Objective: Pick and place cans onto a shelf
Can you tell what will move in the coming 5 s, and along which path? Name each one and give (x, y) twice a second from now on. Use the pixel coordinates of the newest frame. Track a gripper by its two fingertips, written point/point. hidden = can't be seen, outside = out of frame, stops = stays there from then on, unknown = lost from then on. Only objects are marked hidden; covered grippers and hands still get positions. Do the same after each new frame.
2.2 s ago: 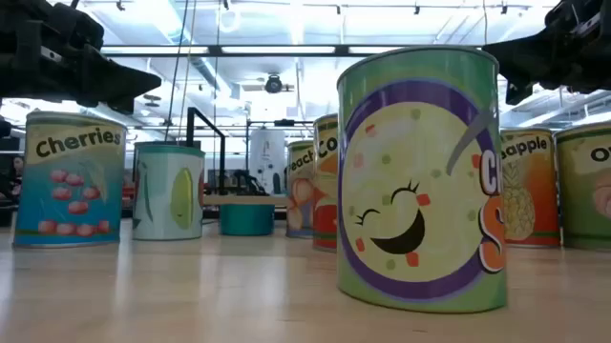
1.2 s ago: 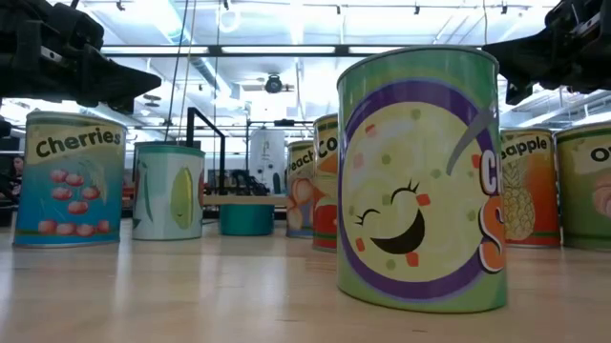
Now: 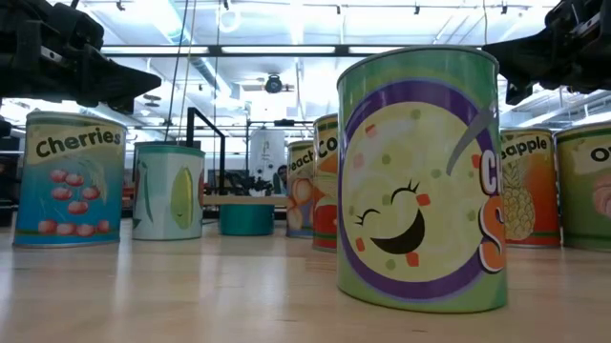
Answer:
pineapple can: (520, 188) (520, 188) (520, 188) (520, 188) (520, 188) (520, 188) (520, 188) (520, 188) (520, 188) (525, 188) (541, 187)
robot's left gripper: (159, 84)/(157, 83) (159, 84)/(157, 83) (159, 55)/(156, 51) (155, 26)/(153, 22) (165, 39)/(158, 25) (170, 48)/(158, 24) (170, 49)/(159, 27) (168, 36)/(156, 12) (168, 35)/(157, 13) stops
robot's right gripper: (476, 54)/(473, 58) (476, 54)/(473, 58) (481, 24)/(478, 28) (478, 20)/(474, 25) (441, 45)/(439, 50) (413, 96)/(409, 104) (419, 117)/(416, 131) (430, 130)/(431, 140) (452, 137)/(460, 149) (471, 142)/(478, 151) (498, 145)/(497, 155)

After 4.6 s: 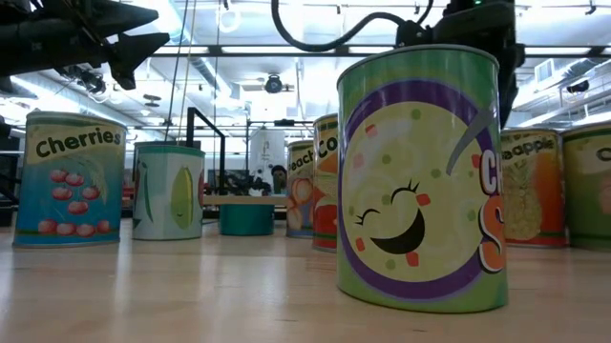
pineapple can: (526, 188) (544, 187) (544, 187) (542, 187) (540, 187) (538, 187) hidden hidden hidden hidden hidden
robot's left gripper: (169, 37)/(158, 16) (169, 38)/(158, 17) (170, 41)/(159, 20) (170, 41)/(159, 20) (170, 41)/(159, 20) (170, 42)/(161, 21) (172, 53)/(165, 34) (172, 58)/(169, 42) (170, 51)/(169, 38) (168, 44)/(168, 32) (167, 40)/(167, 28)
robot's right gripper: (480, 146)/(487, 154) (495, 144)/(490, 155) (484, 144)/(478, 157) (509, 145)/(497, 154) (538, 169)/(513, 170) (506, 155)/(483, 160) (393, 126)/(388, 128) (383, 150)/(376, 151) (388, 160)/(383, 162) (396, 158)/(389, 156) (359, 111)/(360, 112)

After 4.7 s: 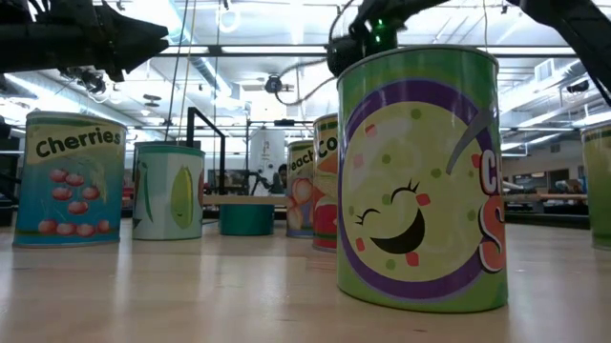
blue peaches can: (317, 189) (317, 189) (317, 189) (320, 189) (326, 189) (333, 190) (330, 186) (327, 188) stops
robot's left gripper: (168, 44)/(168, 32) (166, 37)/(165, 24) (169, 43)/(167, 29) (173, 56)/(171, 40) stops
robot's right gripper: (395, 142)/(389, 138) (315, 100)/(318, 108) (269, 117)/(284, 131) (275, 147)/(299, 157) (316, 158)/(337, 161) (329, 160)/(348, 164) (344, 180)/(354, 181) (344, 144)/(347, 149) (371, 142)/(354, 144) (266, 106)/(284, 117) (274, 147)/(303, 151)

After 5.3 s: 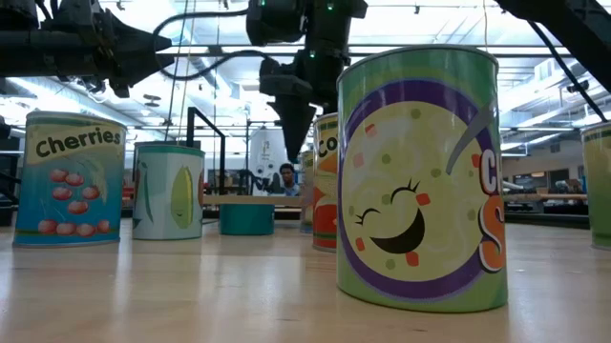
robot's right gripper: (292, 159)/(323, 161) (319, 174)/(348, 171) (338, 194)/(361, 191) (350, 186)/(357, 186) (379, 137)/(367, 140) (401, 156)/(391, 154) (411, 174)/(398, 170) (414, 156)/(401, 152) (400, 123)/(392, 121) (382, 157)/(372, 144) (391, 158)/(378, 141)

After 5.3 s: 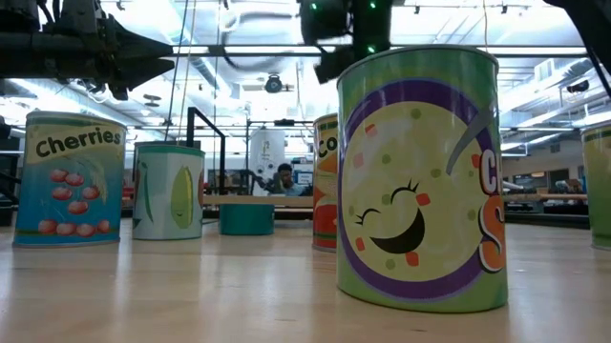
orange-red can: (357, 183) (357, 183) (357, 183) (357, 183) hidden hidden hidden (329, 142) (329, 150) (327, 160) (327, 165)
robot's right gripper: (364, 142)/(360, 135) (303, 96)/(308, 112) (269, 62)/(289, 93) (300, 150)/(322, 162) (366, 176)/(378, 184) (383, 189)/(383, 192) (364, 161)/(359, 166) (330, 136)/(330, 142) (321, 152)/(322, 155) (321, 162)/(323, 166) (310, 154)/(319, 156)

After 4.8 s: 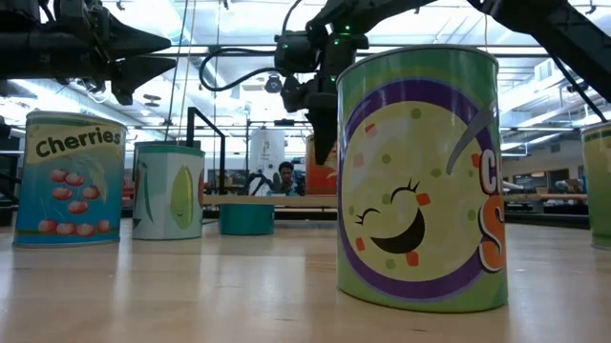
olive-green onions can: (609, 186) (609, 186) (609, 186) (609, 186) (609, 186) (609, 186) (608, 187) (496, 170) hidden hidden hidden
green soup can with smiling face: (421, 179) (421, 179) (421, 179) (421, 179) (421, 179) (421, 179) (421, 179) (408, 179) stops
robot's right gripper: (318, 162)/(324, 165) (306, 125)/(314, 128) (347, 88)/(341, 98) (419, 99)/(399, 112) (574, 131)/(511, 149) outside/(558, 167) outside/(605, 189) (519, 170)/(484, 169) (400, 150)/(387, 147) (372, 156)/(364, 154) (370, 158)/(360, 153)

